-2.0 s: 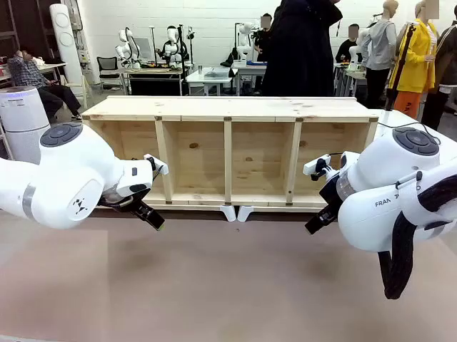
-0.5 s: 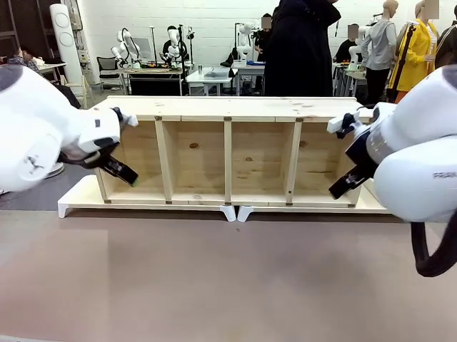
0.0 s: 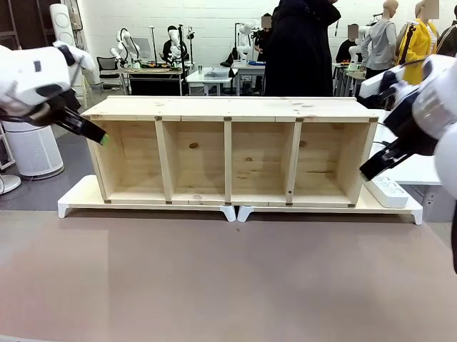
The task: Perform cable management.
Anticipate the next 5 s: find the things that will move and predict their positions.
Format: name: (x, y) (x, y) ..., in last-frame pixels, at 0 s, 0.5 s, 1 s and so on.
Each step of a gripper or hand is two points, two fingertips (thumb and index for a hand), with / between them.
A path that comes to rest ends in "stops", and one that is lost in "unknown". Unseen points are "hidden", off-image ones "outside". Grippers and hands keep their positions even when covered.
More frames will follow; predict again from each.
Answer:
black power cable with plug: (408, 139) (408, 139) (408, 139) (400, 140) (390, 142) (382, 143) hidden hidden hidden hidden (188, 214)
hand on the right: outside (383, 117)/(388, 118) (389, 145)/(394, 142) outside outside outside outside outside outside outside outside
robot's left gripper: (105, 141)/(74, 125) (72, 129)/(35, 112) (55, 137)/(16, 121) stops
robot's right gripper: (400, 156)/(365, 176) outside/(416, 165) outside/(421, 165) stops

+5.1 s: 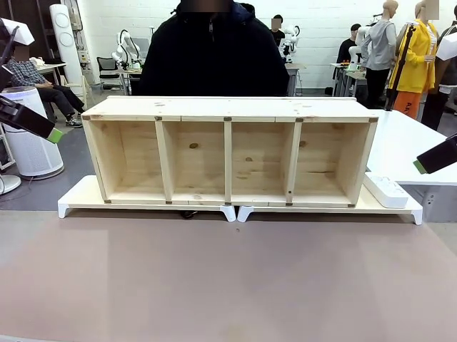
black power cable with plug: (188, 214) (188, 228) (185, 237) (178, 237) stops
robot's right gripper: outside/(421, 165) outside/(421, 165) outside/(421, 165) outside/(421, 165) outside/(421, 165) outside/(421, 165) (402, 141)/(362, 168) (297, 162)/(267, 186) (245, 189)/(219, 210) (222, 211)/(200, 234) (212, 215)/(192, 239)

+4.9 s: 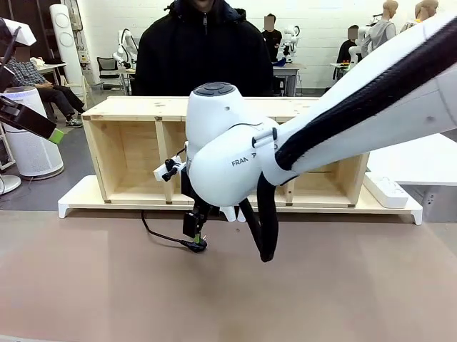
robot's right gripper: (214, 215)/(195, 239) (207, 214)/(188, 237) (207, 214)/(188, 237) (210, 218)/(192, 241) (196, 228)/(183, 252) (189, 235)/(177, 257) (192, 231)/(179, 253) (190, 239)/(181, 254) (187, 245)/(183, 252) stops

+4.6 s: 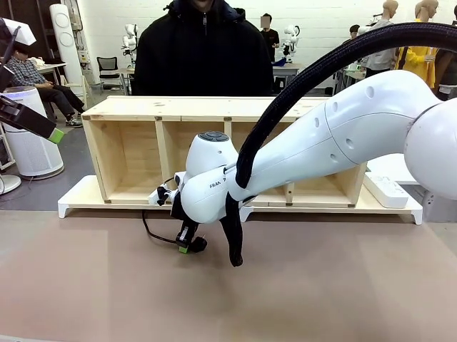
black power cable with plug: (175, 240) (175, 240) (176, 241) (187, 243) (198, 246) (215, 246) (235, 244) (250, 240) (263, 235) (289, 225) (309, 218)
robot's right gripper: (185, 248)/(184, 248) (186, 247)/(183, 251) (186, 247)/(183, 250) (191, 250)/(188, 254) (220, 256)/(217, 260) (254, 262)/(250, 265) (294, 268)/(289, 270) (302, 248)/(296, 250) (301, 252)/(296, 254) (332, 233)/(326, 234) (406, 217)/(399, 216)

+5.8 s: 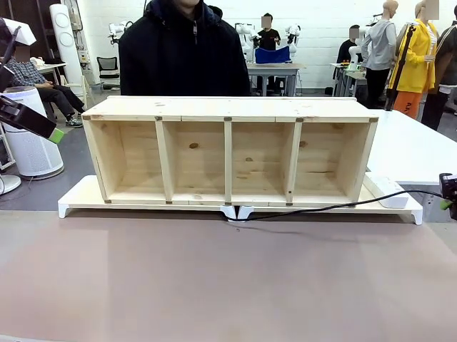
black power cable with plug: (341, 206) (338, 197) (335, 188) (333, 191) (333, 191) stops
robot's right gripper: (451, 204)/(444, 203) (430, 168)/(424, 167) (429, 158)/(423, 157) (414, 158)/(408, 157) (411, 160)/(406, 160) (418, 151)/(412, 150) (411, 151)/(406, 151) stops

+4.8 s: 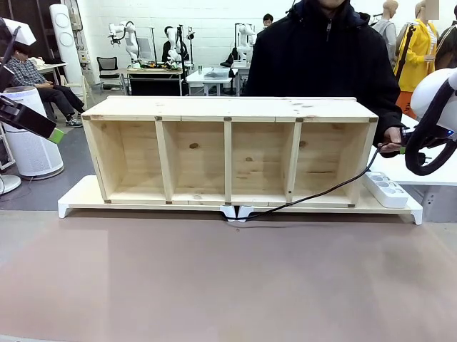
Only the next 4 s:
black power cable with plug: (330, 190) (330, 191) (330, 191) (330, 195) (331, 197) (333, 197) (338, 202) (347, 212) (350, 251)
hand on the right: (396, 143)/(392, 150) (395, 144)/(391, 150) (393, 146)/(390, 153) (395, 149)/(392, 155) (399, 153)/(396, 160) (414, 158)/(410, 165) (435, 164)/(430, 176) (452, 177)/(448, 190) outside
robot's right gripper: (409, 152)/(404, 151) (413, 152)/(400, 150) (422, 151)/(395, 148) stops

